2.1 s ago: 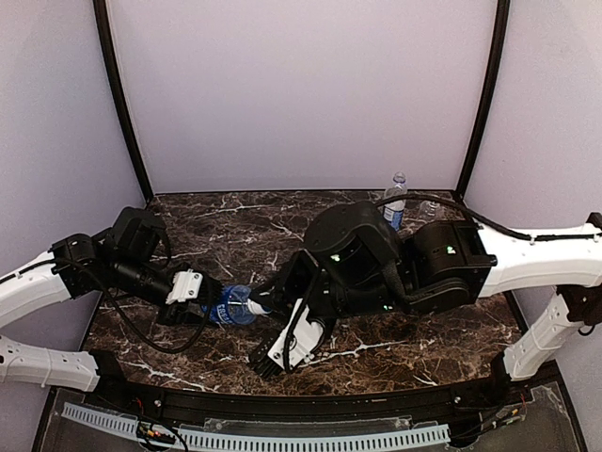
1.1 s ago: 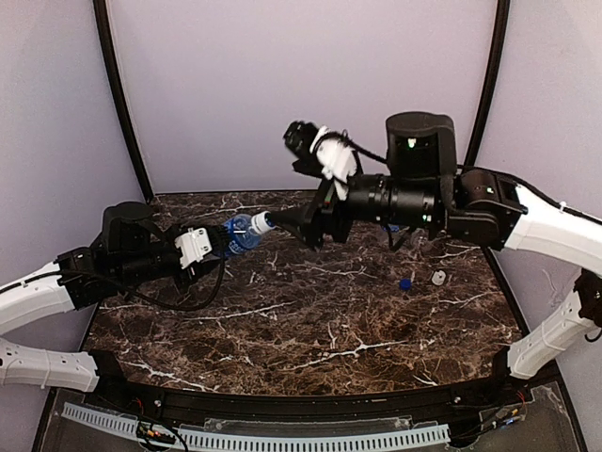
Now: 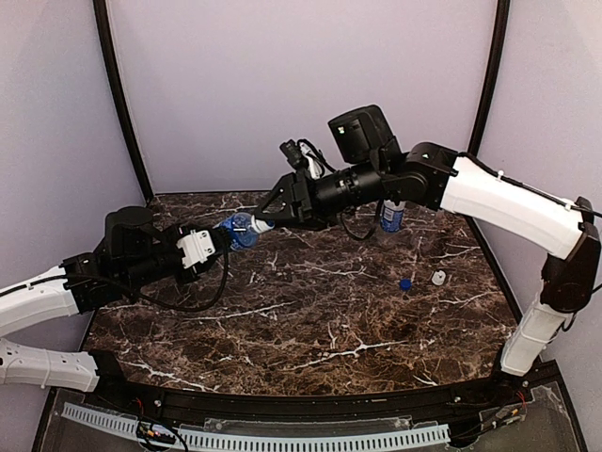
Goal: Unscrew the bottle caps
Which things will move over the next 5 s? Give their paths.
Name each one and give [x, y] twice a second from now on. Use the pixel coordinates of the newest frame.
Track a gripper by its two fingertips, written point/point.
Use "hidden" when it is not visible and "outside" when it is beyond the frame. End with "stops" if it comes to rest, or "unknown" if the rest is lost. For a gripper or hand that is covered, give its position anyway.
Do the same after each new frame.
clear bottle with wide blue label: [222, 240] [222, 257] [222, 283] [215, 310] [214, 305] [201, 282] [181, 269] [173, 267] stops
white cap with blue top: [263, 222] [261, 244] [260, 276] [259, 301] [290, 256] [352, 222] [359, 281] [353, 288] [349, 283] stops
robot's left gripper: [215, 231]/[222, 251] [214, 232]/[221, 250] [224, 270]/[225, 289] [220, 309]/[216, 327] [217, 312]/[213, 329] [202, 280]/[207, 294] [186, 276]/[193, 286] [183, 273]/[189, 282] [184, 276]/[189, 285] [185, 278]/[190, 288] [187, 280]/[191, 290]
robot's right gripper: [256, 215]/[273, 222] [260, 222]/[267, 224] [259, 276]/[261, 262] [261, 313]/[253, 301] [277, 269]/[271, 254] [354, 231]/[362, 226] [355, 287]/[363, 285] [350, 287]/[359, 284] [331, 275]/[358, 264] [180, 225]/[198, 186] [153, 239]/[163, 216]

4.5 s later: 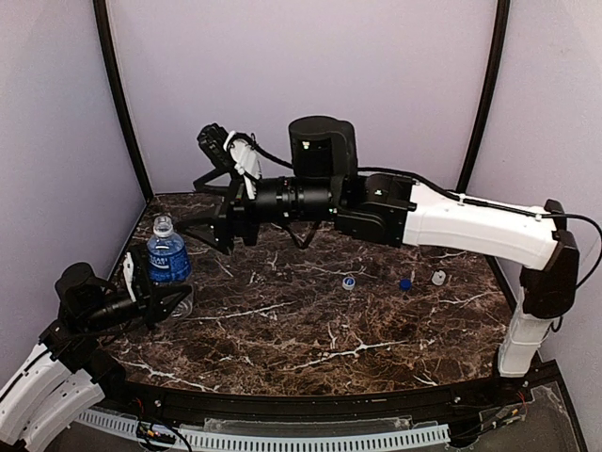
clear bottle with wide blue label: [170, 268] [171, 270] [171, 271] [218, 245] [296, 217] [340, 211] [341, 217] [341, 223] stops
robot's left gripper: [185, 278]/[190, 288] [187, 280]/[191, 290] [187, 280]/[191, 291] [180, 267]/[195, 300] [172, 262]/[191, 291] [172, 262]/[190, 289] [171, 263]/[190, 289] [171, 262]/[190, 288] [170, 261]/[189, 287] [163, 256]/[186, 279] [126, 249]/[158, 258]
robot's right gripper: [180, 225]/[198, 186] [153, 239]/[163, 216] [156, 239]/[161, 229] [184, 232]/[190, 222] [315, 178]/[326, 174] [337, 188]/[348, 186] [335, 191]/[356, 189] [328, 189]/[362, 181] [325, 185]/[359, 175] [346, 170]/[381, 161] [455, 228]/[489, 234]

